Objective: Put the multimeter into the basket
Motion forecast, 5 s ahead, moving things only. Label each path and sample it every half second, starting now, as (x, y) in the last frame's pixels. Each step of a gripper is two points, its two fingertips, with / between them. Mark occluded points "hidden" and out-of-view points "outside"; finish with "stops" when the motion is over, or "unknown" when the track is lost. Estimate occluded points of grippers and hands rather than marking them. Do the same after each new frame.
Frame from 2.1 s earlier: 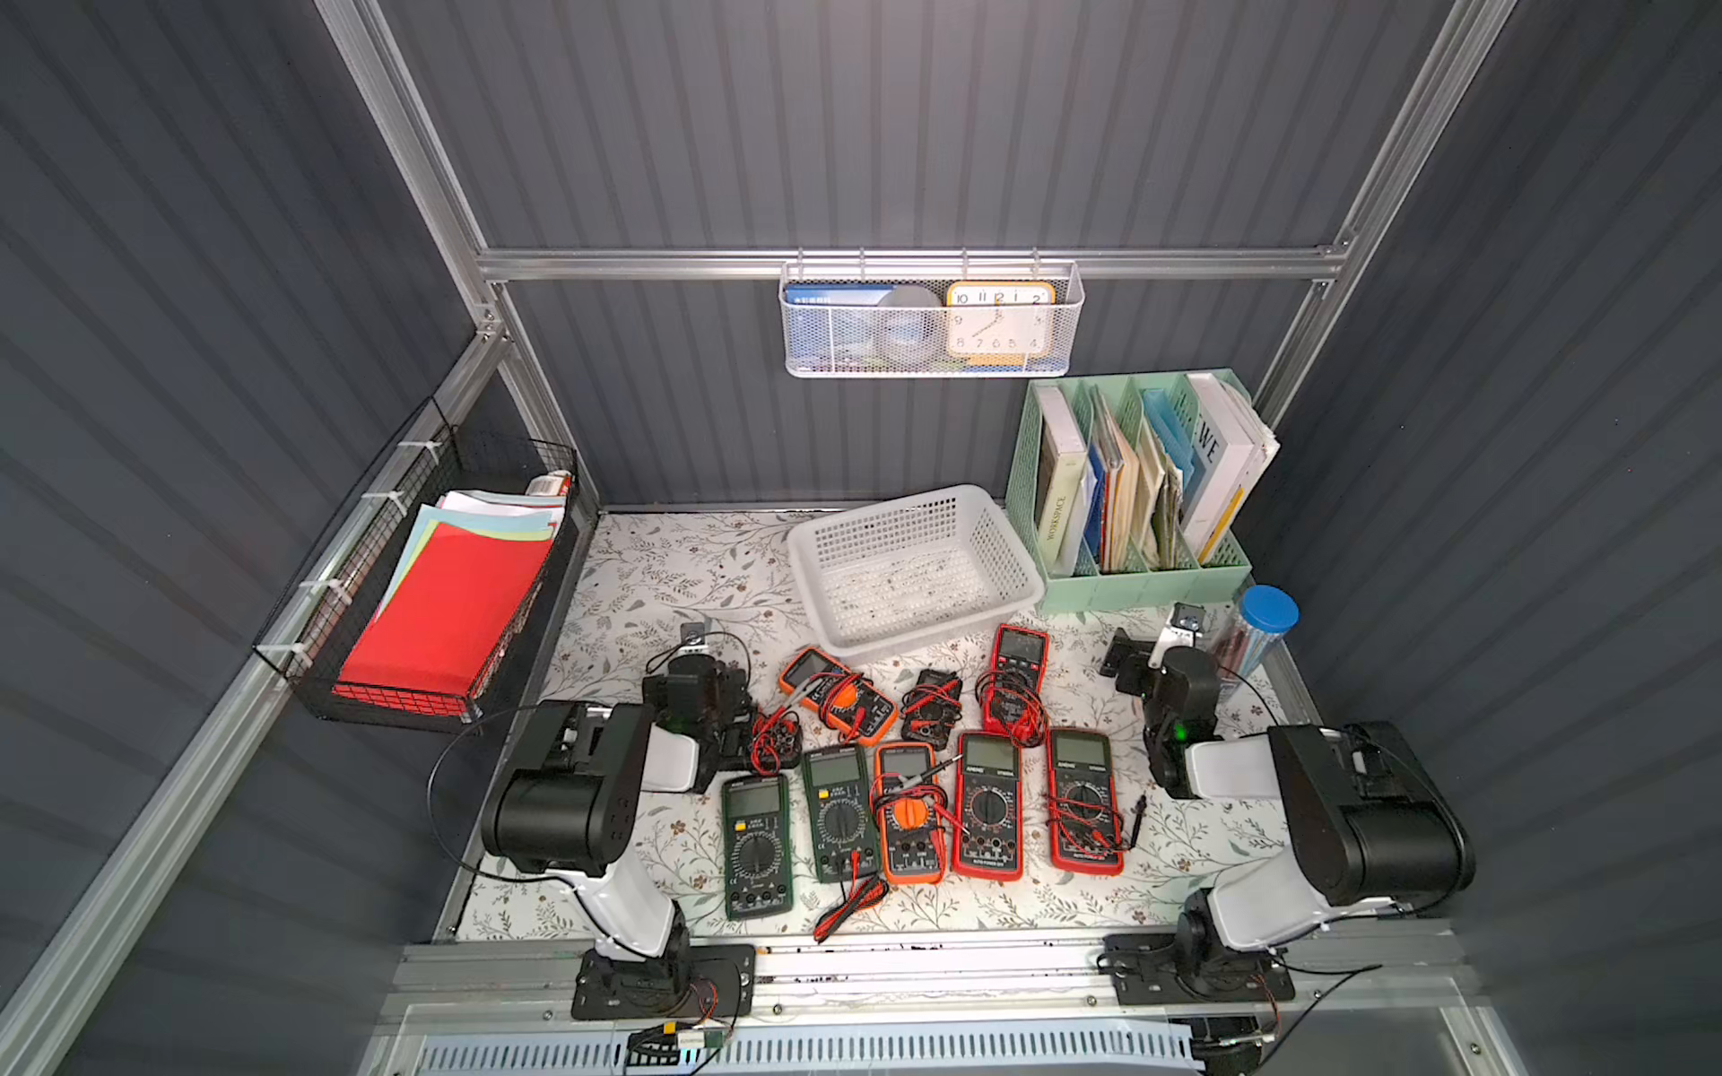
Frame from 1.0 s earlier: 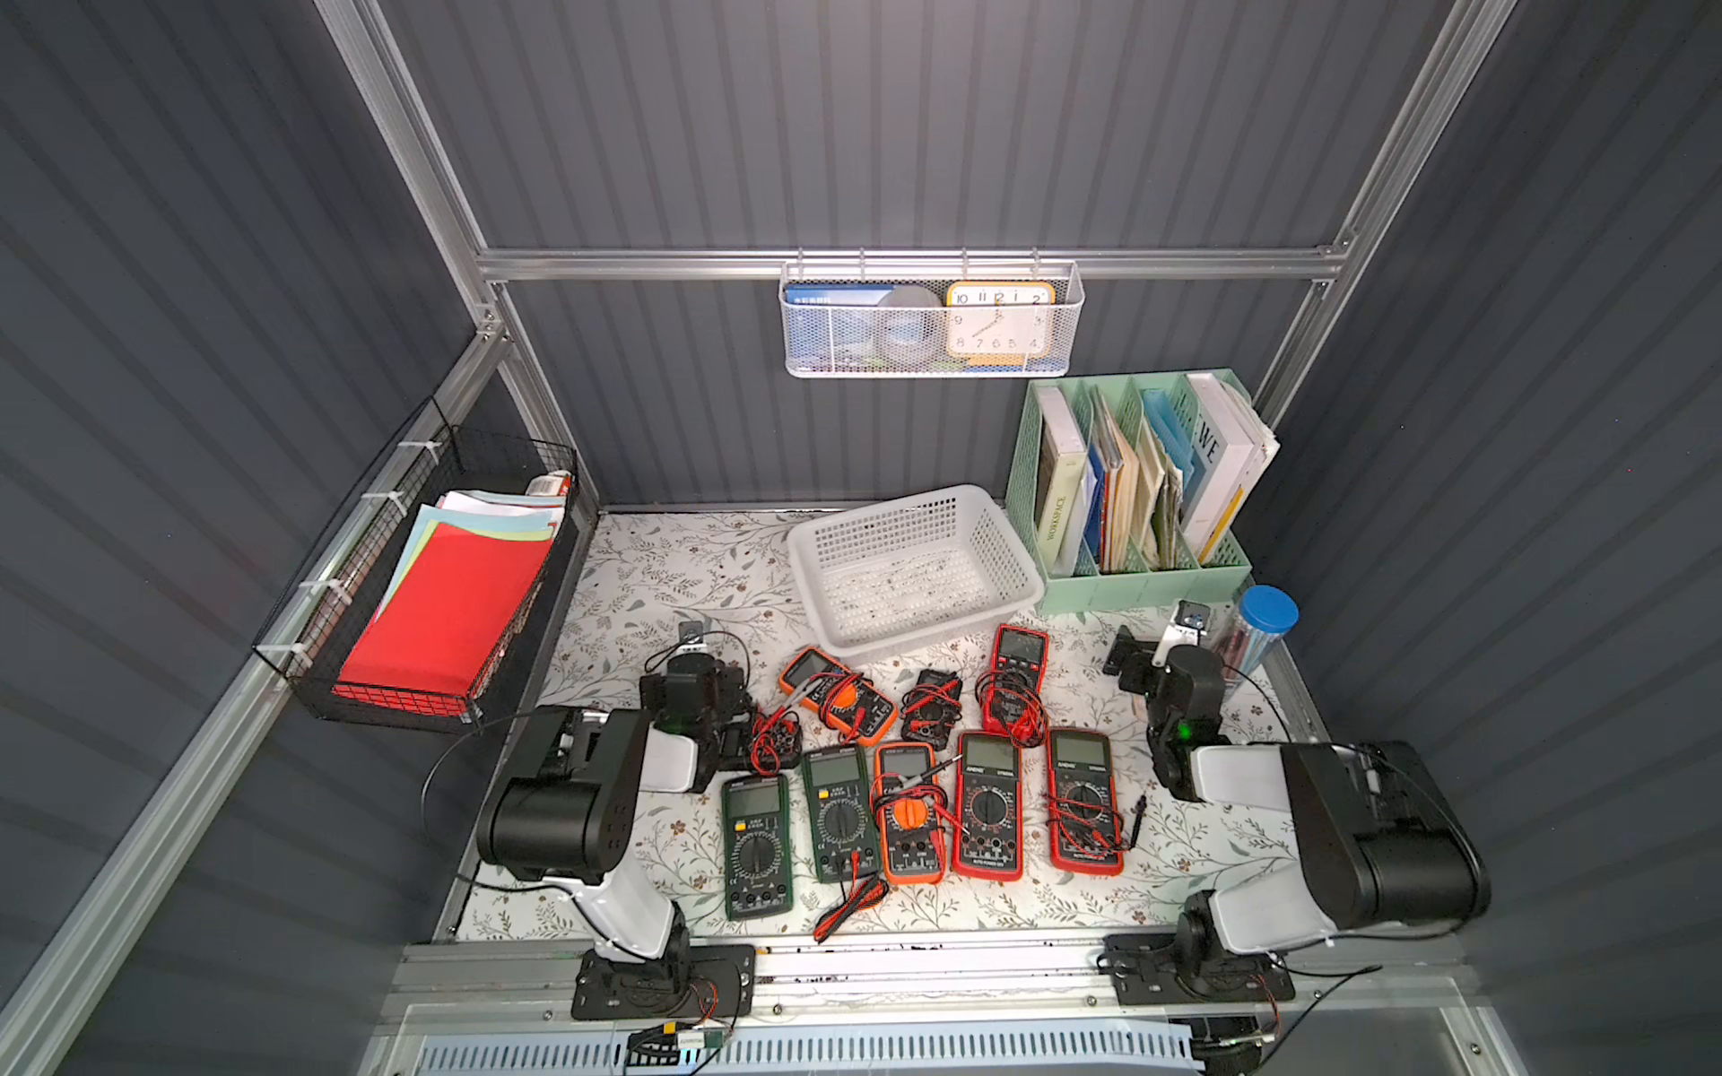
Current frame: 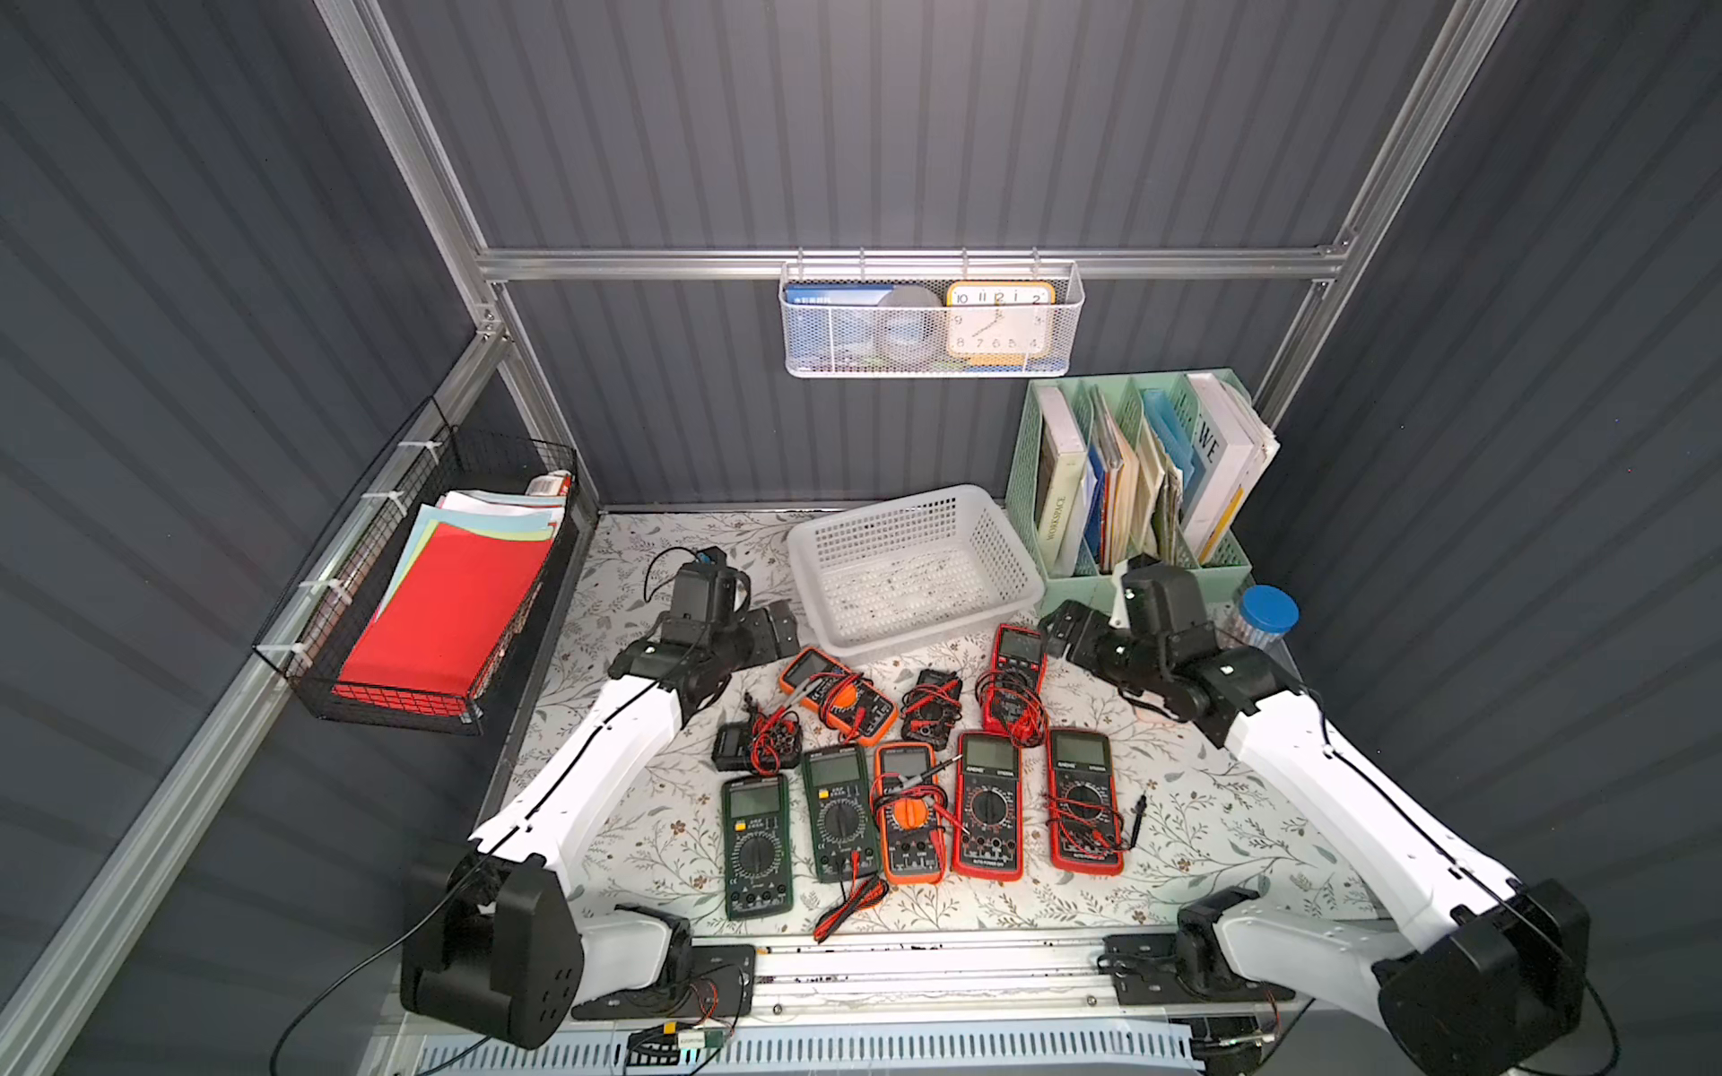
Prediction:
small red multimeter with leads: (1014, 678) (1014, 678) (1014, 678) (1014, 678) (1019, 685) (1030, 683) (1015, 619) (964, 533) (947, 536) (956, 542) (962, 557)
robot's left gripper: (728, 634)/(791, 618) (752, 639)/(810, 620) (760, 637)/(817, 618) (762, 637)/(819, 619) (764, 638)/(821, 620) (766, 633)/(823, 615) (770, 612)/(828, 594) stops
robot's right gripper: (1041, 626)/(1093, 652) (994, 660)/(1057, 679) (988, 669)/(1051, 683) (979, 674)/(1038, 685) (985, 676)/(1036, 686) (999, 665)/(1053, 676) (995, 613)/(1050, 625) (928, 525)/(979, 532) (914, 526)/(962, 524) (920, 545)/(966, 535) (930, 548)/(983, 536)

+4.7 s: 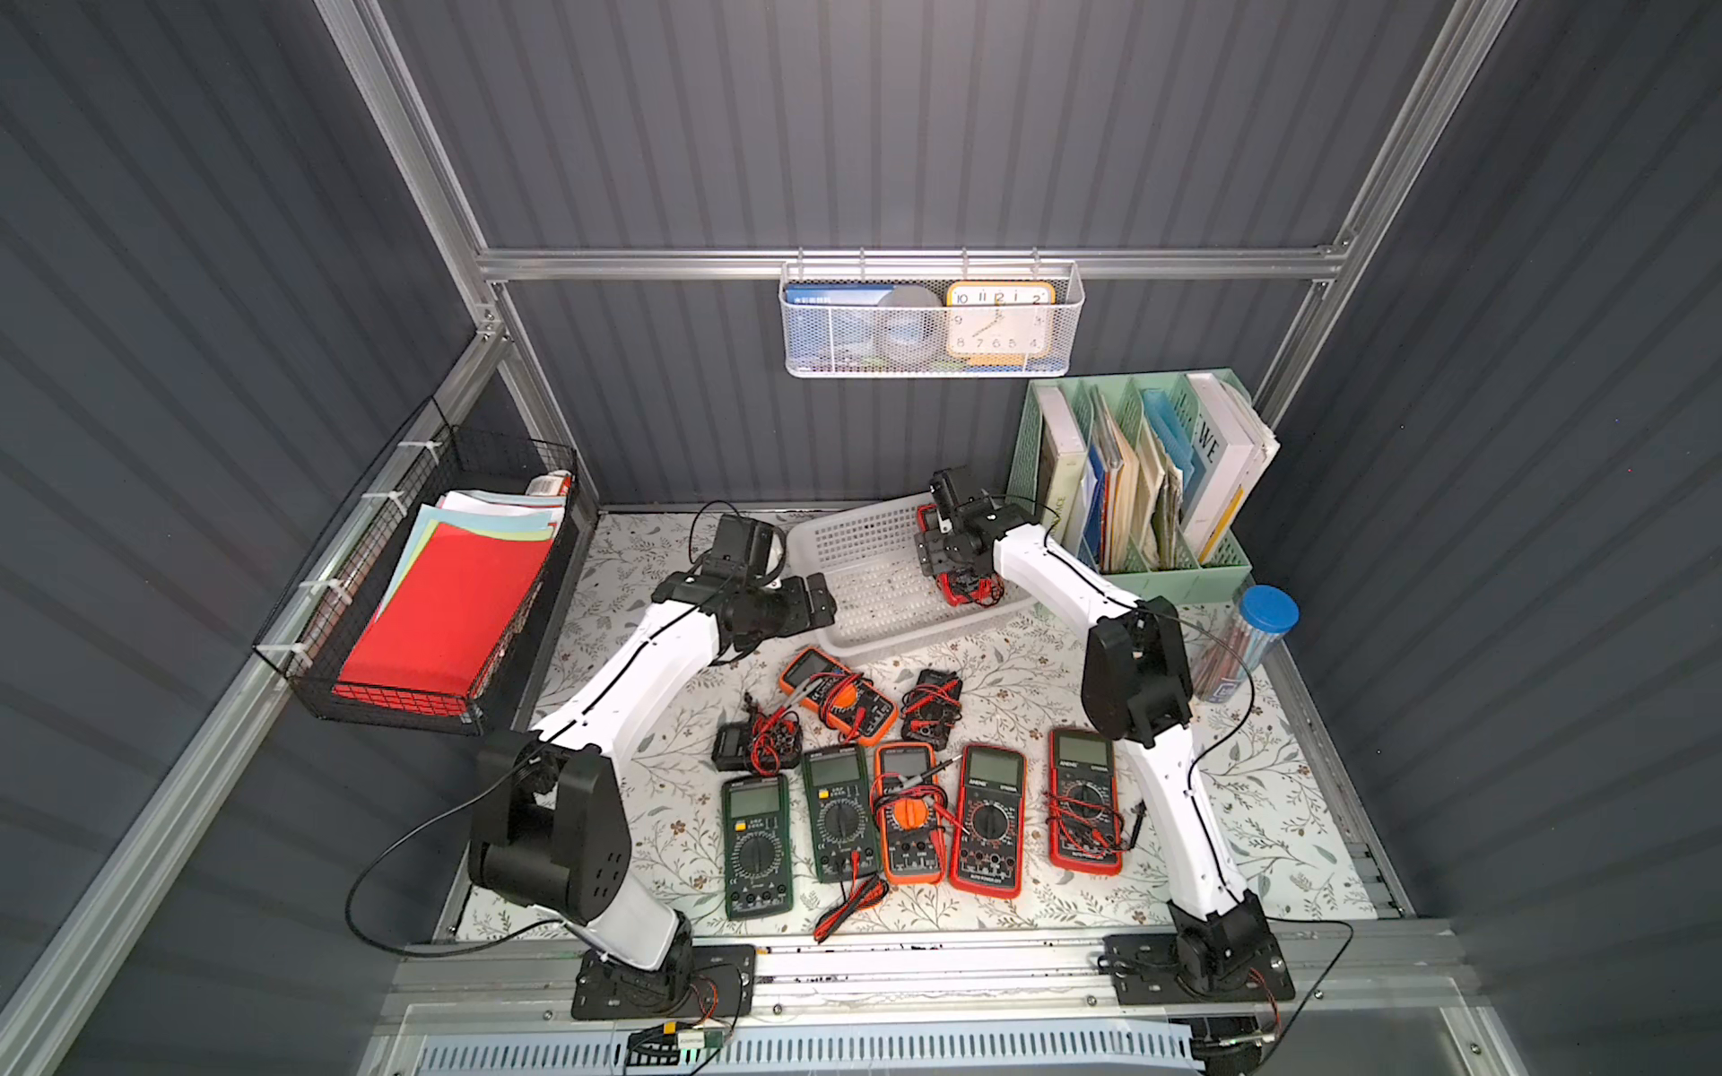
large red multimeter with leads: (1082, 799) (1082, 799) (1082, 799) (1082, 799) (1082, 799) (1082, 799) (1082, 799) (1082, 799) (1082, 799) (1082, 794) (1079, 731)
robot's left gripper: (773, 620)/(831, 603) (778, 617)/(836, 601) (784, 615)/(843, 600) (833, 652)/(896, 648) (872, 678)/(936, 679) (878, 675)/(942, 677) (879, 677)/(942, 679) (881, 675)/(944, 677) (882, 672)/(945, 674) (885, 665)/(948, 667) (888, 658)/(952, 658)
robot's right gripper: (926, 554)/(972, 544) (931, 536)/(986, 525) (949, 501)/(1011, 503) (997, 581)/(1060, 594) (1056, 689)/(1126, 707) (1059, 759)/(1129, 780) (1050, 774)/(1119, 794) (1047, 779)/(1116, 797) (1047, 784)/(1115, 799) (1048, 772)/(1114, 790) (1047, 709)/(1114, 728)

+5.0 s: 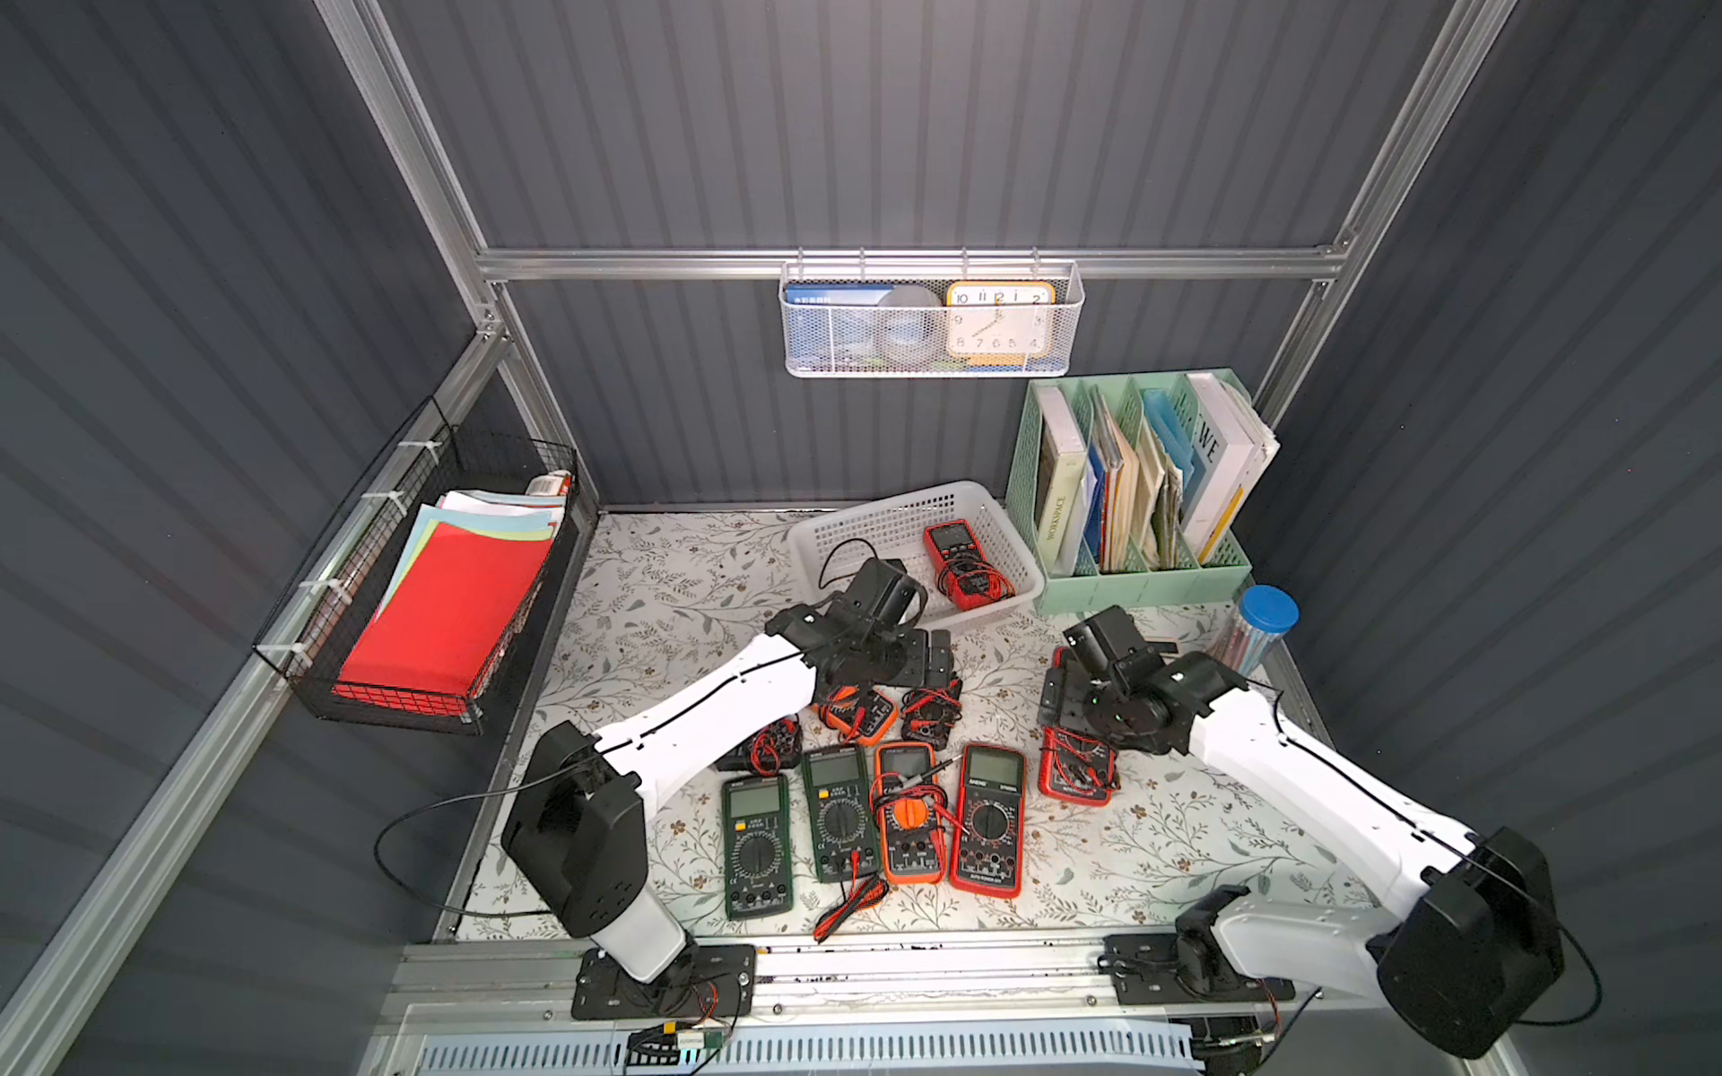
large red multimeter with leads: (1079, 726) (1018, 605) (965, 531) (931, 542) (919, 563) (920, 569) (924, 572) stops
robot's left gripper: (888, 656)/(952, 657) (826, 628)/(888, 618) (794, 620)/(857, 608) stops
robot's right gripper: (1046, 703)/(1113, 722) (992, 580)/(1056, 594) (929, 507)/(989, 514) (895, 531)/(948, 527) (883, 558)/(934, 550) (887, 574)/(938, 563) (891, 575)/(944, 563) (890, 568)/(944, 559) (896, 566)/(952, 553) (899, 584)/(953, 569) (890, 585)/(944, 578)

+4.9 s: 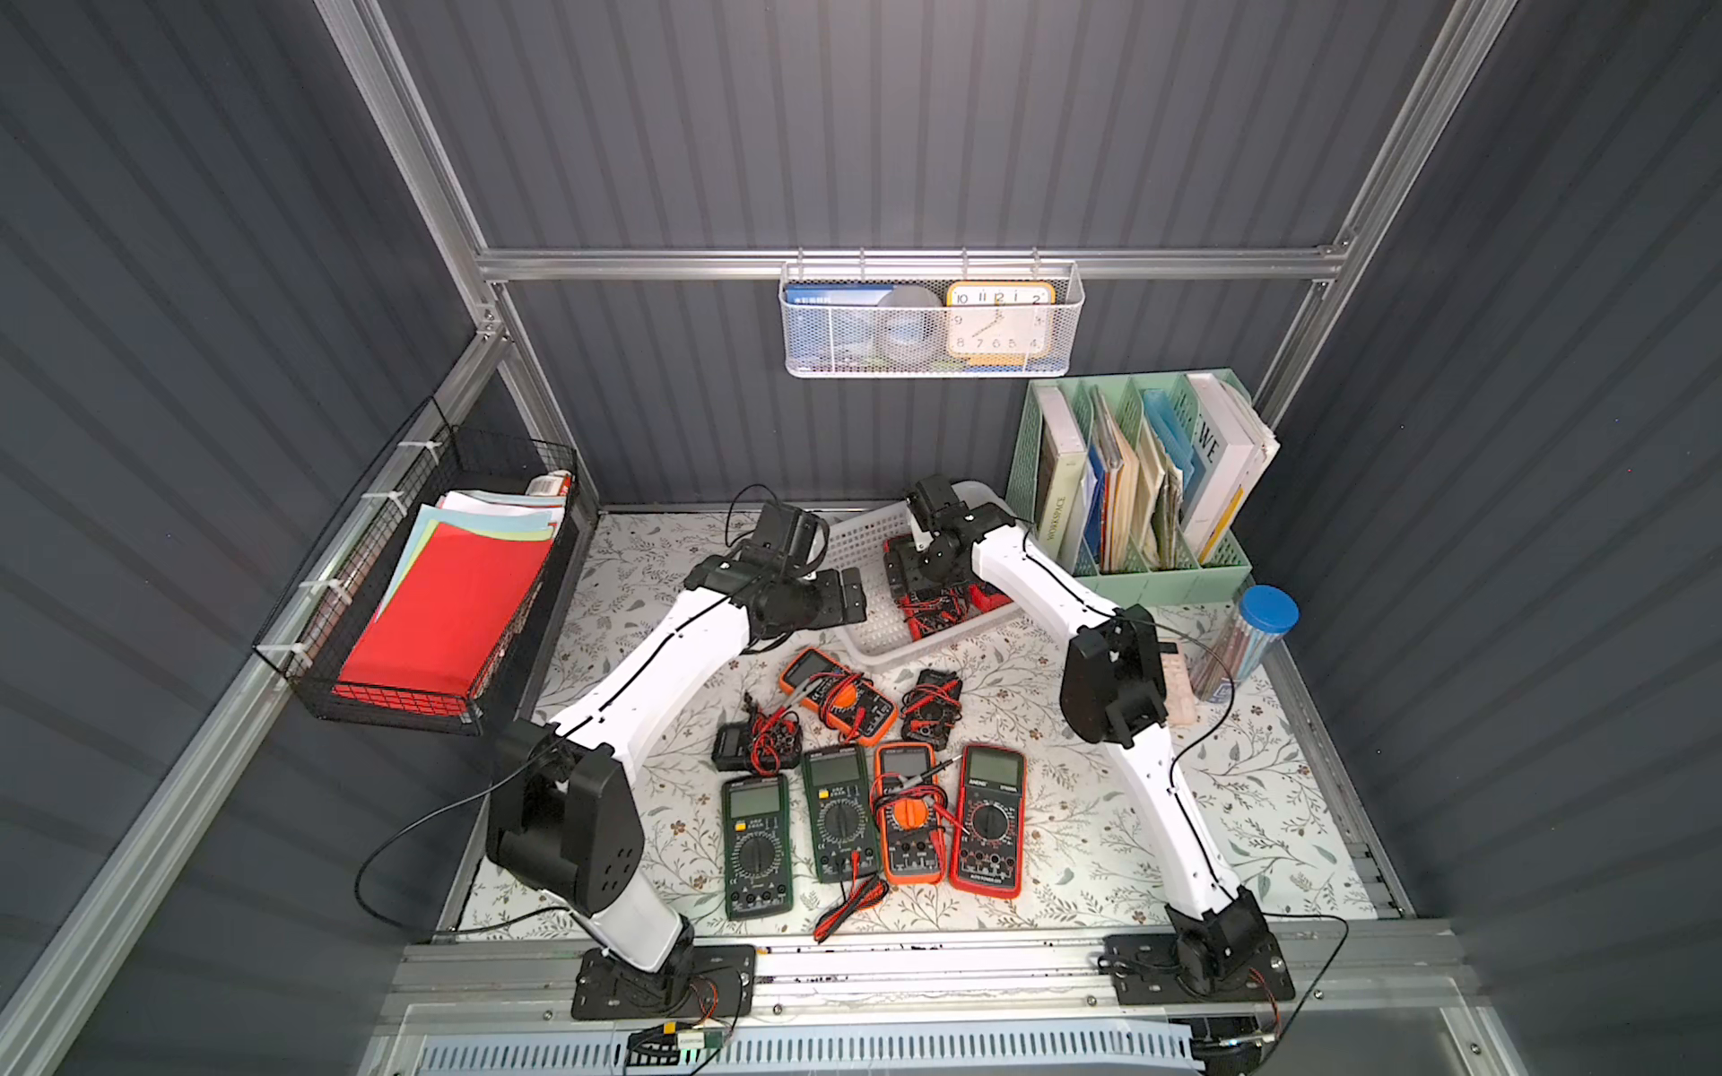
robot's left gripper: (800, 609)/(862, 597) (800, 610)/(862, 598) (801, 612)/(862, 600) (803, 623)/(863, 612) (807, 633)/(865, 622) (810, 630)/(868, 619) (813, 618)/(871, 607) (803, 602)/(865, 592) (792, 646)/(854, 636) stops
robot's right gripper: (890, 585)/(943, 577) (901, 583)/(956, 570) (904, 585)/(959, 571) (901, 576)/(958, 565) (907, 593)/(963, 579) (906, 533)/(967, 527) (928, 572)/(990, 573) (957, 681)/(1024, 685) (950, 740)/(1018, 745) (956, 769)/(1023, 775) (951, 775)/(1017, 783)

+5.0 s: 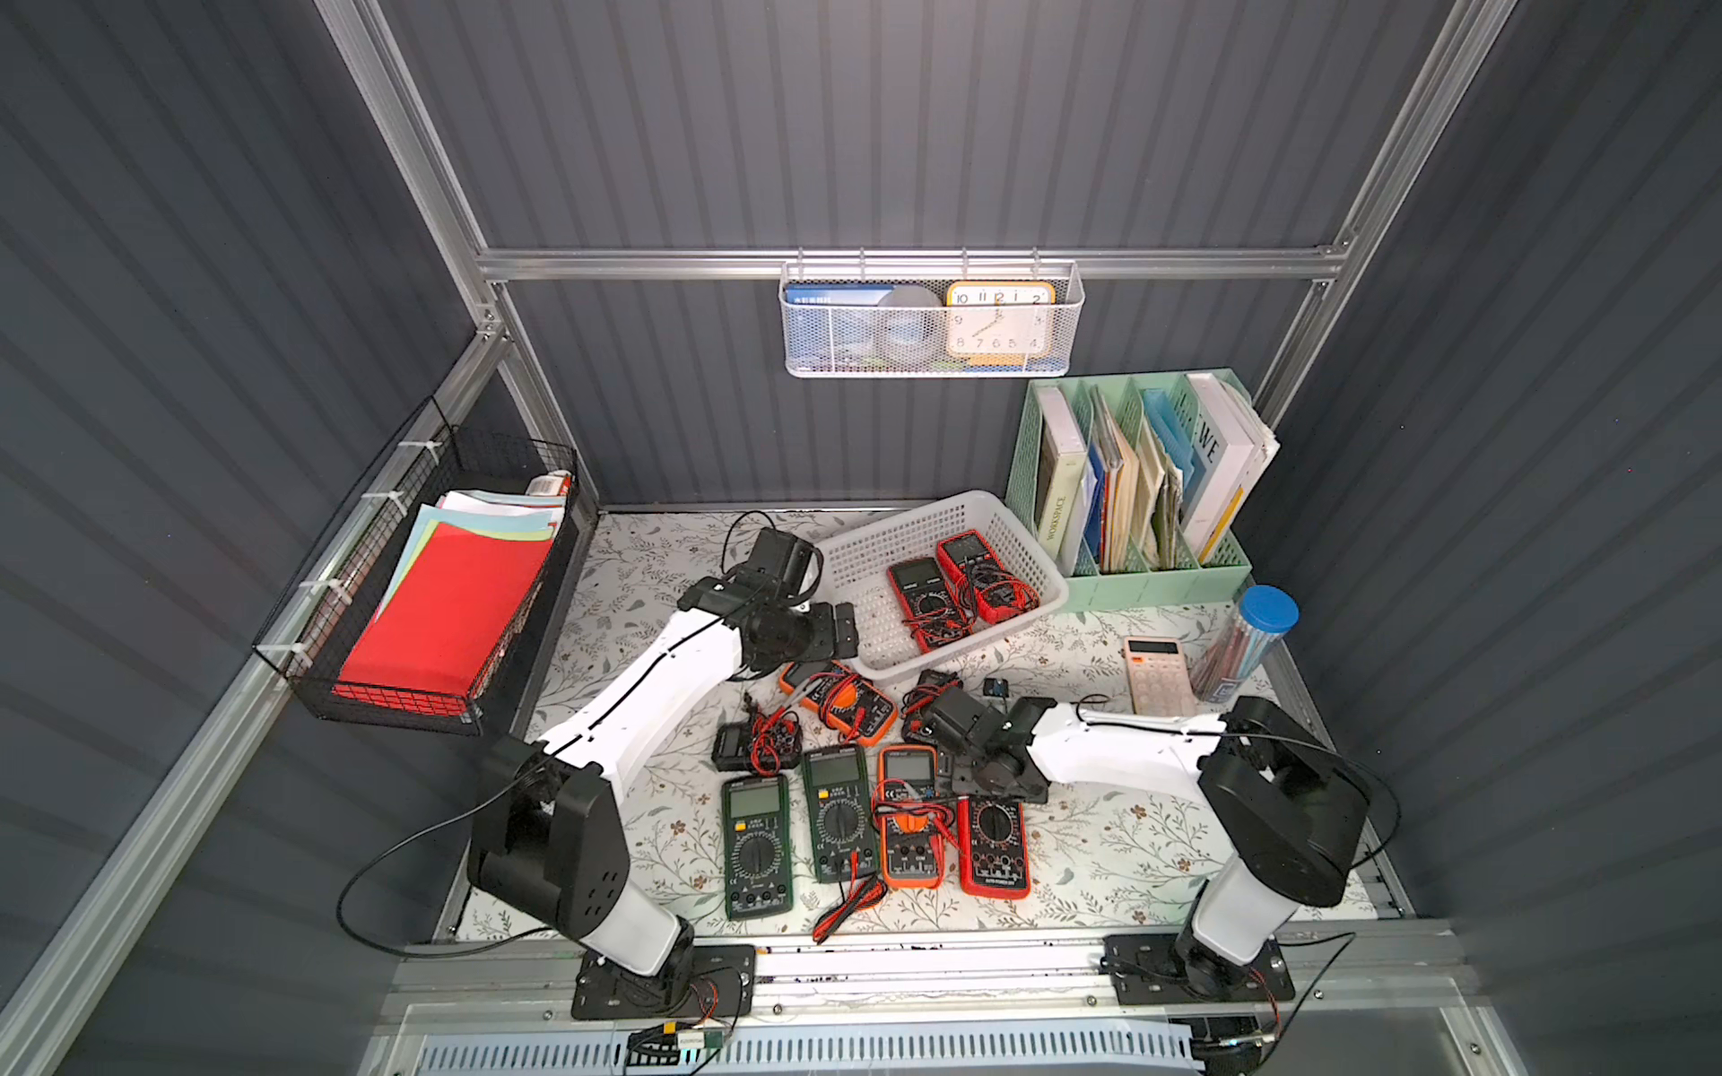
large red multimeter without leads: (990, 820) (995, 820) (1009, 806) (1022, 791) (1025, 780) (997, 685) (938, 578) (908, 583) (892, 601) (880, 611) (879, 609)
robot's left gripper: (793, 645)/(855, 635) (794, 641)/(856, 631) (795, 638)/(857, 626) (796, 637)/(857, 626) (797, 637)/(858, 625) (798, 624)/(860, 610) (751, 607)/(810, 583) (750, 627)/(808, 601) stops
robot's right gripper: (951, 775)/(1017, 783) (962, 772)/(1025, 779) (1005, 736)/(1070, 744) (987, 744)/(1052, 754) (991, 737)/(1054, 746) (963, 640)/(1027, 650) (905, 517)/(966, 523) (867, 549)/(922, 542) (839, 568)/(892, 553) (835, 590)/(889, 574) (838, 576)/(893, 564)

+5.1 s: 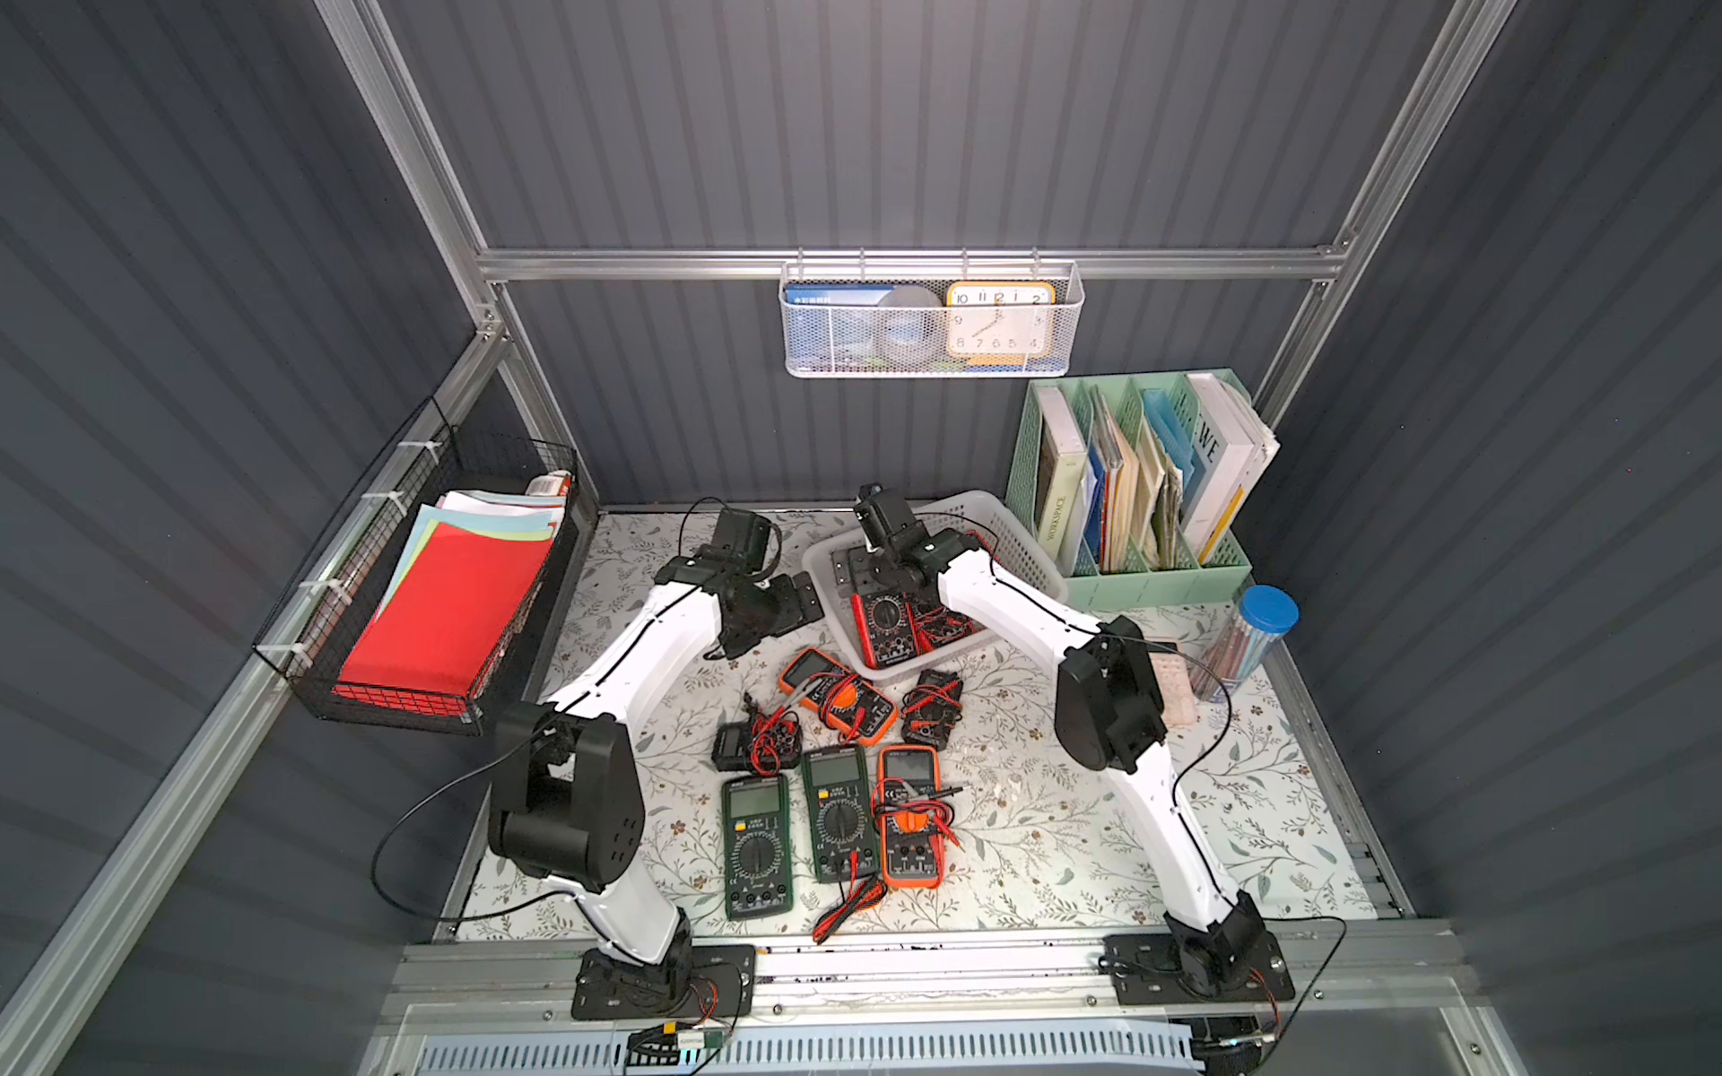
robot's right gripper: (838, 572)/(893, 561) (844, 587)/(899, 581) (837, 579)/(891, 568) (835, 560)/(891, 548) (833, 561)/(888, 544) (840, 563)/(897, 549) (831, 566)/(891, 543) (839, 575)/(898, 553) (834, 587)/(887, 572) (838, 561)/(895, 552) (871, 554)/(932, 550)

